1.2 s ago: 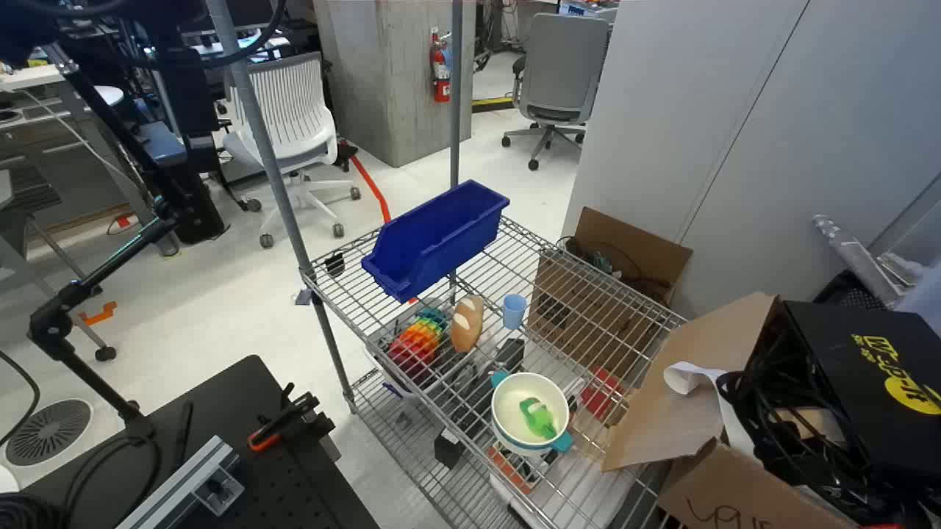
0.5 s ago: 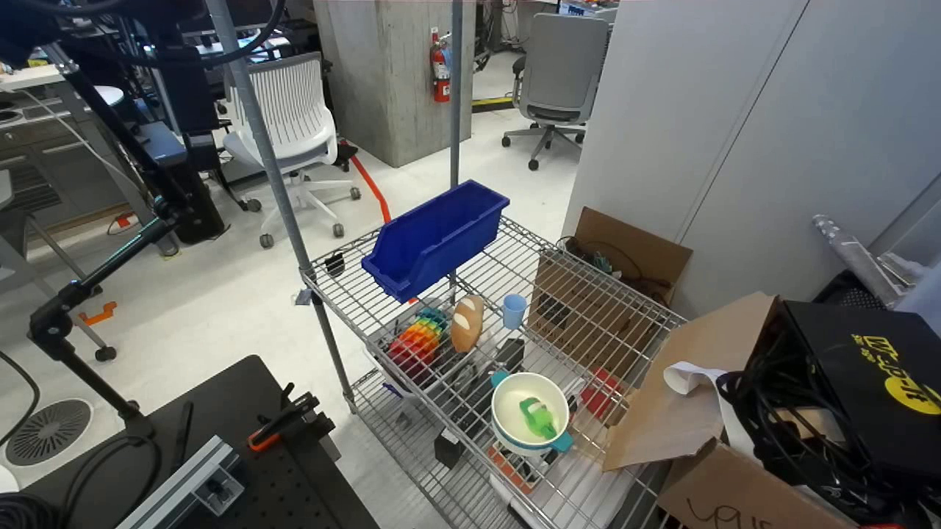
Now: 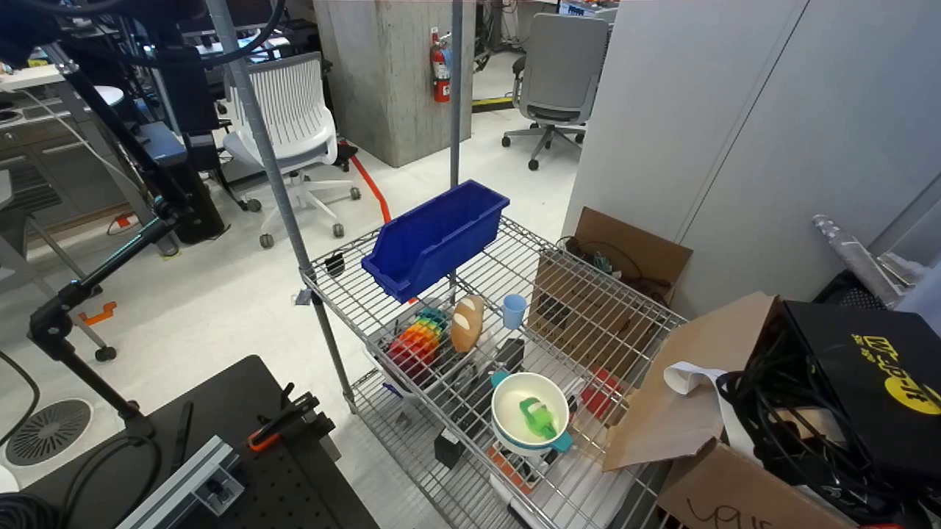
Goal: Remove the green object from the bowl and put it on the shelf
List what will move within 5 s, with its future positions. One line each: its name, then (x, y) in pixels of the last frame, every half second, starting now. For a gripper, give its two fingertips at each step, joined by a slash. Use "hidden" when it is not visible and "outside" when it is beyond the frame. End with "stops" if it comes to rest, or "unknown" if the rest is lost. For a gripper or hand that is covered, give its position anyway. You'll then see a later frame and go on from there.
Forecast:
gripper: (210, 168)/(187, 132) (210, 168)/(187, 132) (210, 168)/(187, 132) (210, 168)/(187, 132) (256, 170)/(232, 132) (389, 237)/(371, 194) (459, 307)/(449, 260) (497, 320)/(488, 270) (515, 342)/(512, 292) (538, 398)/(539, 346) (531, 417)/(532, 367)

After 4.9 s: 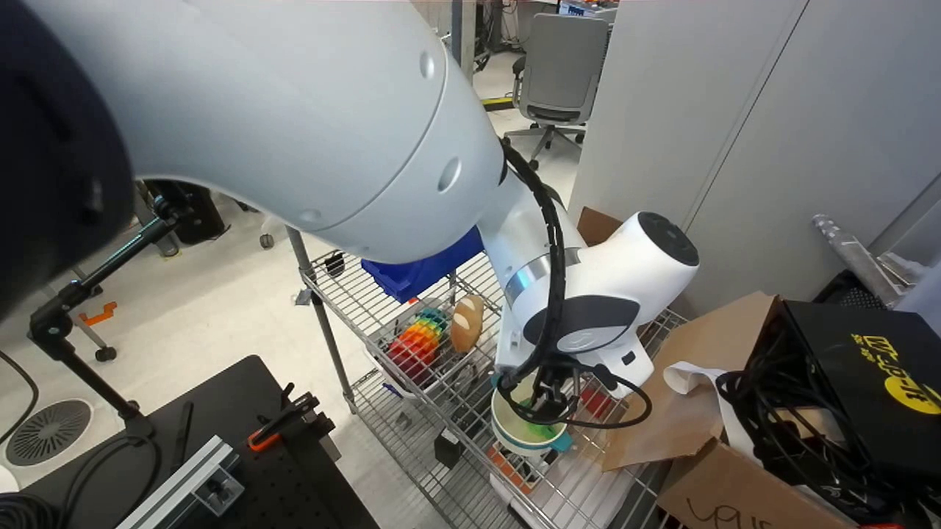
green toy: (538, 417) (538, 417) (538, 417) (538, 420) (534, 418) (502, 389) (500, 354) (540, 327) (581, 299) (584, 316) (580, 340)
white bowl with teal handles: (531, 414) (531, 414) (531, 414) (531, 417) (532, 417) (515, 404) (501, 395) stops
gripper: (529, 414)/(531, 363) (539, 433)/(540, 382) (534, 432)/(533, 388) (538, 426)/(538, 409) (551, 415)/(551, 415) (500, 385)/(500, 385) (489, 310)/(489, 310) (552, 231)/(552, 231) (594, 277)/(594, 277) (582, 332)/(582, 332) (559, 340)/(557, 320)

